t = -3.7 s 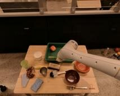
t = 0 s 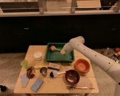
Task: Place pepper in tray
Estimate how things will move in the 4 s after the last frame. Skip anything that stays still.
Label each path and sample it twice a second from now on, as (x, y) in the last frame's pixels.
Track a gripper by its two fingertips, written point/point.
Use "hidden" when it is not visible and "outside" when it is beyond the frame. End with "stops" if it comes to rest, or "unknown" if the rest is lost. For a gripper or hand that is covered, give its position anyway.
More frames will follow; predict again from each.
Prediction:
long green pepper: (59, 50) (59, 50) (58, 50) (58, 51) (58, 51) (58, 51) (58, 51) (58, 53) (60, 58)
robot's right gripper: (61, 52)/(62, 51) (62, 52)/(62, 51) (61, 52)/(62, 51) (61, 52)/(61, 51) (61, 51)/(61, 51) (62, 51)/(62, 50) (61, 53)/(61, 49) (61, 56)/(61, 47) (61, 57)/(60, 48)

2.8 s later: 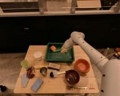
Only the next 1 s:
long green pepper: (58, 51) (58, 51) (59, 57)
robot's right gripper: (61, 52)/(61, 50) (61, 55)/(61, 48) (61, 57)/(61, 47)

